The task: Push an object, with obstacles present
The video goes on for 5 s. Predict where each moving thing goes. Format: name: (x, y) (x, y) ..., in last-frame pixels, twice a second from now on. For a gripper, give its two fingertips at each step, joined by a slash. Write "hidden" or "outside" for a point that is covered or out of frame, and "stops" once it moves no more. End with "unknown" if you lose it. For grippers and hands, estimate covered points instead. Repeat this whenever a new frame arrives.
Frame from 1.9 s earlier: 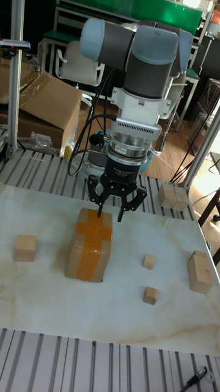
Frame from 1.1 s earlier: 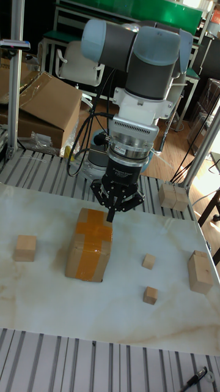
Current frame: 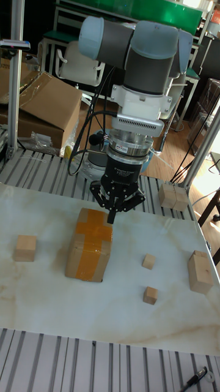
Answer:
black two-finger gripper: (109, 223)/(111, 223) (110, 223)/(113, 224) (111, 224)/(114, 225) (112, 225)/(115, 226) (114, 224)/(117, 224) (116, 223)/(118, 224) (116, 223)/(118, 223) (119, 223)/(122, 224) (136, 229)/(140, 230) (137, 226)/(140, 227) (143, 229)/(145, 230)

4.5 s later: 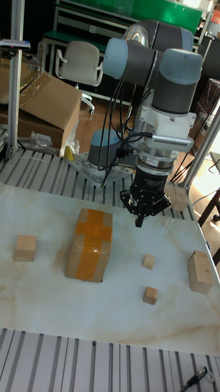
black two-finger gripper: (137, 226)/(140, 227) (143, 229)/(145, 230) (146, 232)/(149, 233) (149, 238)/(151, 239) (151, 239)/(155, 240) (152, 239)/(161, 241) (155, 241)/(160, 243) (157, 242)/(160, 243) (156, 240)/(160, 241) (156, 241)/(159, 242) (154, 245)/(158, 246)

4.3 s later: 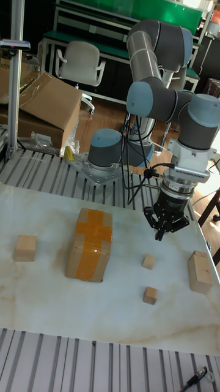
small light wooden cube: (149, 261) (149, 261) (149, 261) (149, 261) (149, 262) (148, 263) (147, 266) (146, 268) (145, 271) stops
black two-finger gripper: (156, 239)/(160, 240) (155, 243)/(158, 244) (153, 247)/(157, 248) (152, 251)/(155, 252) (151, 253)/(154, 254) (150, 255)/(153, 256) (148, 258)/(151, 259) (147, 260)/(150, 261) stops

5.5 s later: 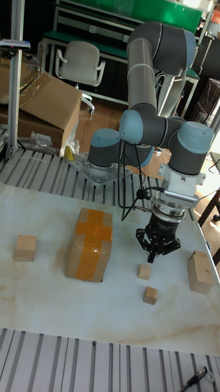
small light wooden cube: (144, 272) (144, 272) (144, 272) (142, 274) (139, 279) (138, 281) stops
black two-finger gripper: (149, 262)/(152, 262) (151, 264)/(154, 265) (151, 264)/(153, 265) (147, 266)/(150, 267) (142, 271)/(145, 272) (141, 271)/(144, 272) (144, 267)/(146, 268) (143, 268)/(146, 269) (143, 269)/(146, 270) (143, 270)/(146, 271) (141, 274)/(144, 274)

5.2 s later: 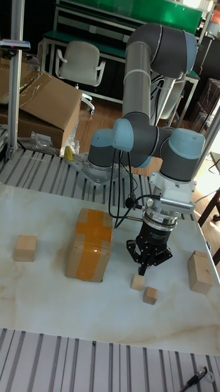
small light wooden cube: (137, 282) (132, 295) stops
black two-finger gripper: (140, 275)/(143, 276) (137, 275)/(140, 275) (137, 273)/(140, 273) (138, 273)/(140, 273) (139, 273)/(141, 274) (140, 273)/(142, 274) (139, 277)/(142, 277) (139, 280)/(142, 281) (139, 284)/(142, 285) (139, 287)/(142, 288) (138, 289)/(142, 290)

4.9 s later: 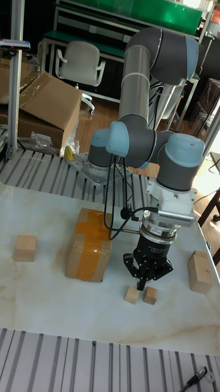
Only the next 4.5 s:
small light wooden cube: (132, 295) (132, 295) (132, 295) (132, 295) (131, 297) (128, 302) (125, 308) (125, 309) (124, 308) (123, 306)
black two-finger gripper: (139, 290)/(142, 290) (138, 287)/(141, 288) (138, 285)/(141, 286) (137, 286)/(141, 286) (135, 288)/(138, 289) (131, 295)/(134, 295) (126, 301)/(129, 302) (125, 302)/(128, 302) (125, 300)/(128, 301) (126, 298)/(129, 299)

